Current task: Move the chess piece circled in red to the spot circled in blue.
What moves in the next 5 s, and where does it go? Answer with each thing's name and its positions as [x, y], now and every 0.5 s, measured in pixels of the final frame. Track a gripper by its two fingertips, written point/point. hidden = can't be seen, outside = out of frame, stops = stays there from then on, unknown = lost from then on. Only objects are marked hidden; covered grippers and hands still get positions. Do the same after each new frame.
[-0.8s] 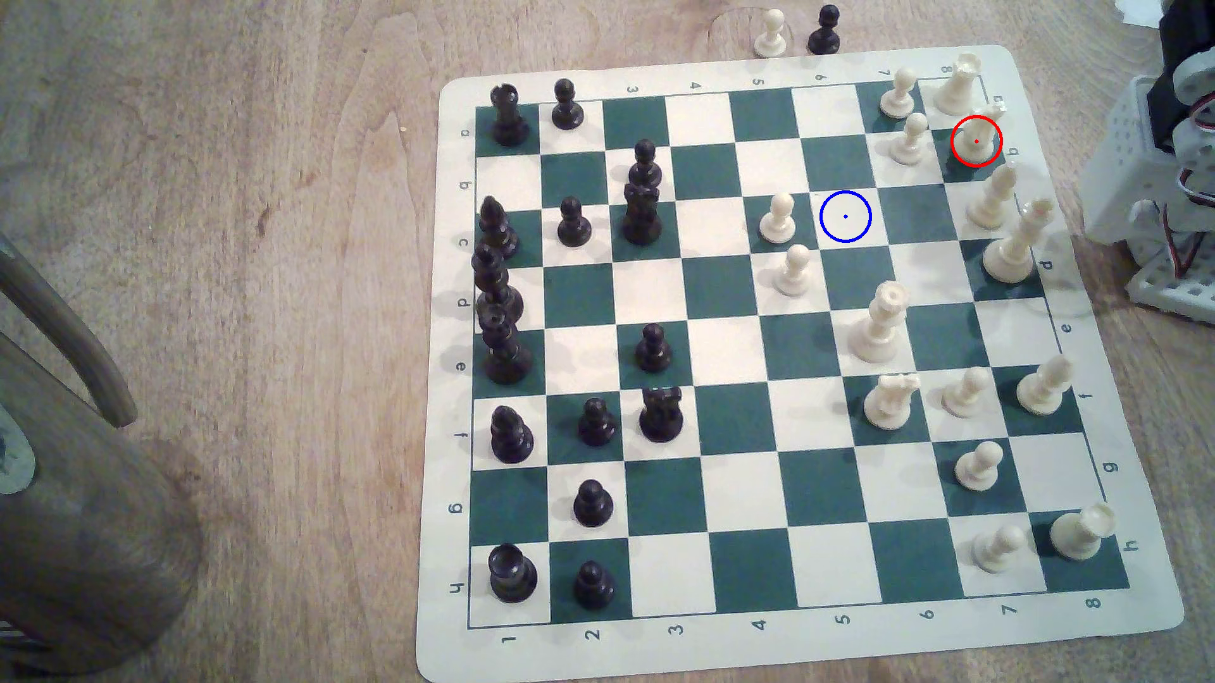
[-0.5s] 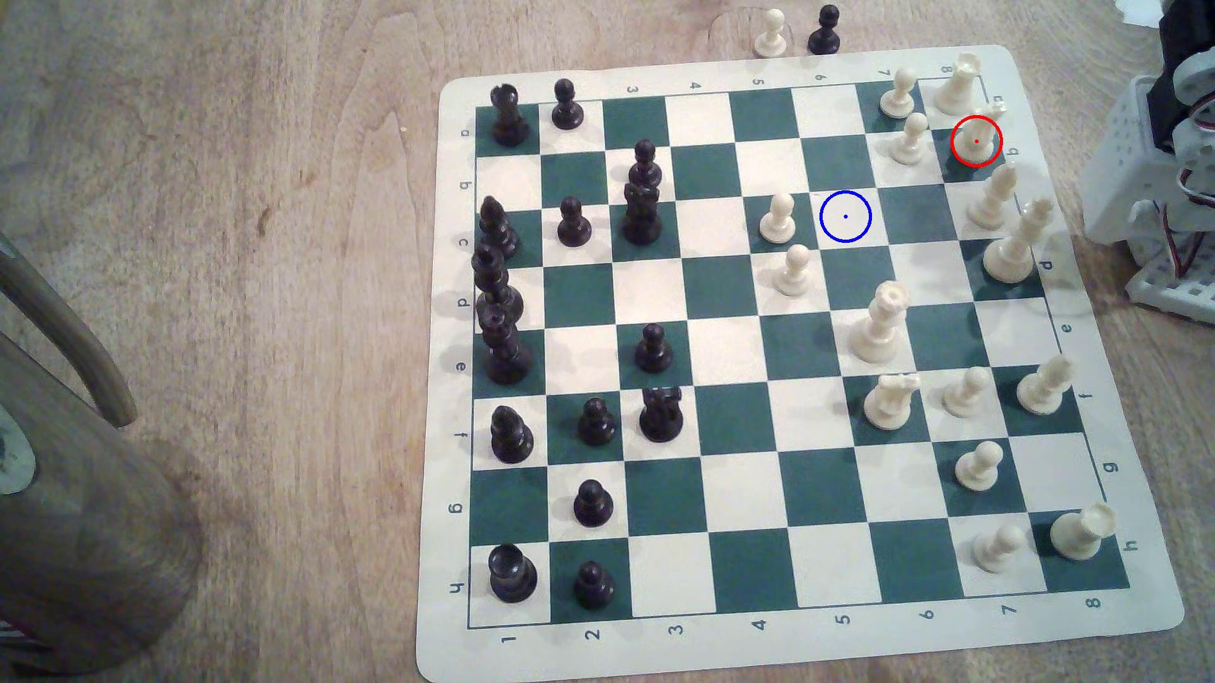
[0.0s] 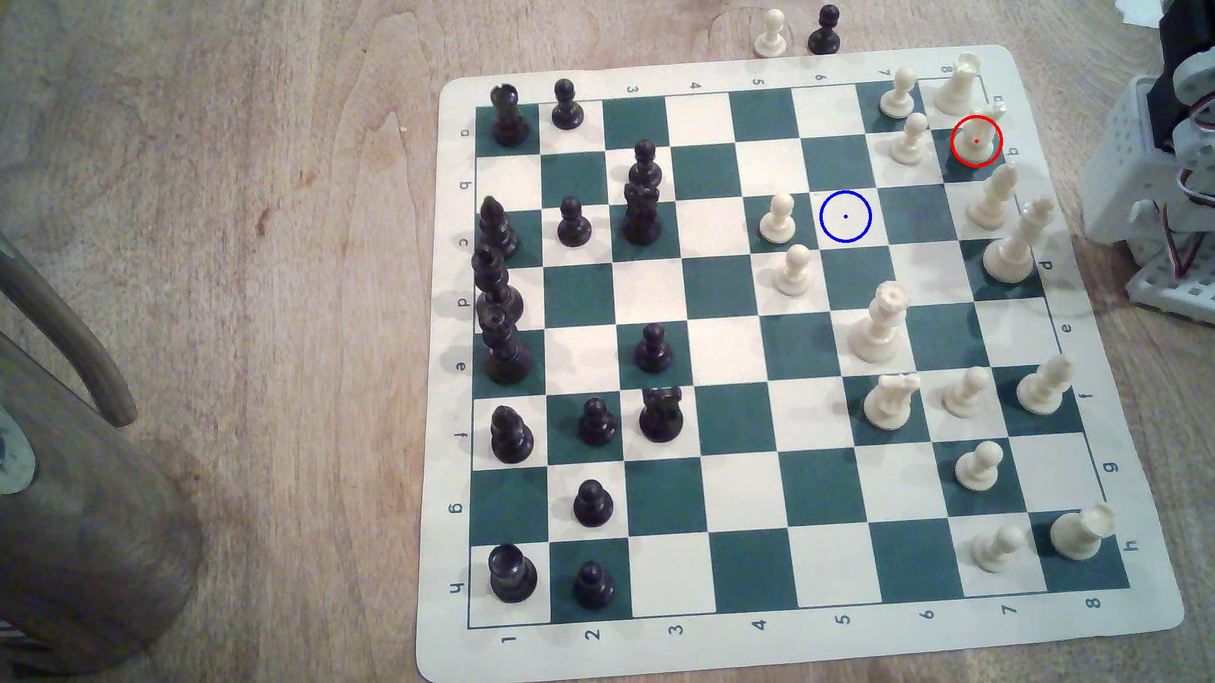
gripper: outside outside outside outside [975, 51]/[972, 61] [1000, 89]/[996, 109] [996, 110]/[992, 134] [1020, 112]/[1017, 135] [993, 97]/[990, 124] [967, 102]/[963, 131] [976, 108]/[972, 137]

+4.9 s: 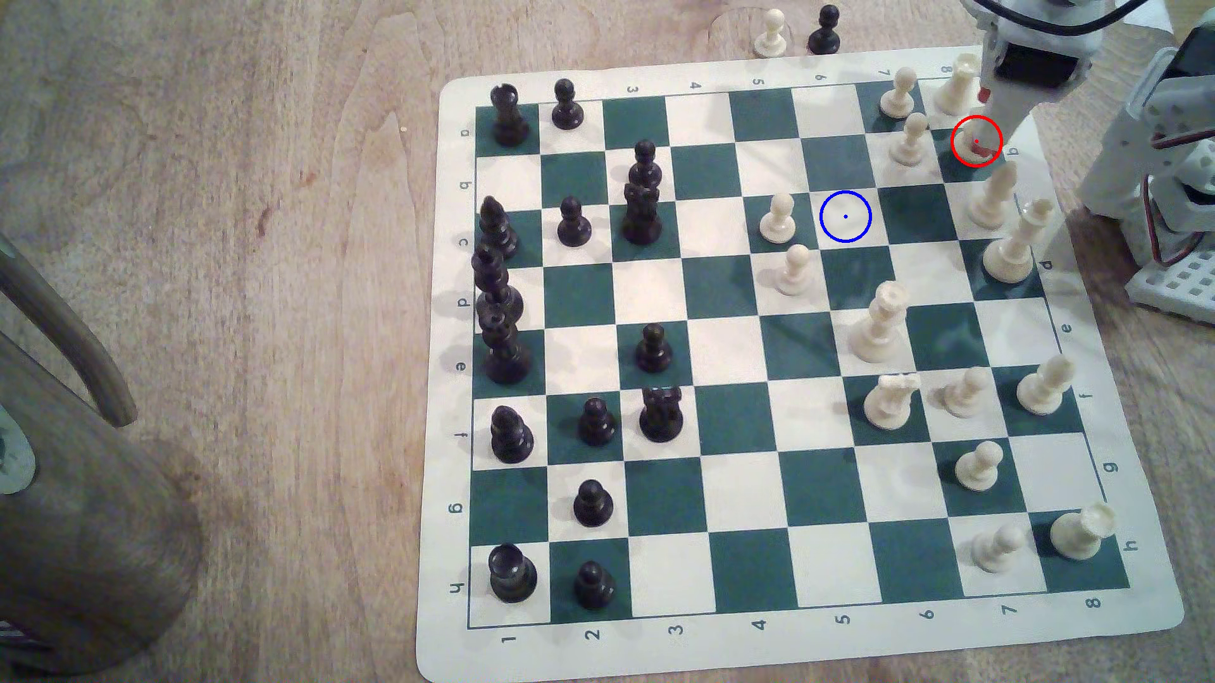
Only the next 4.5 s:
white chess knight: [980, 133] [982, 115] [984, 96] [966, 99] [917, 134] [868, 168] [847, 188] [846, 197] [849, 207] [849, 207]
gripper: [974, 107]/[971, 136] [977, 115]/[975, 130] [983, 113]/[982, 117] [961, 78]/[961, 82] [879, 139]/[879, 143] [854, 173]/[854, 177] [842, 186]/[843, 190] [854, 195]/[855, 199] [856, 201]/[856, 210] [862, 171]/[862, 212]

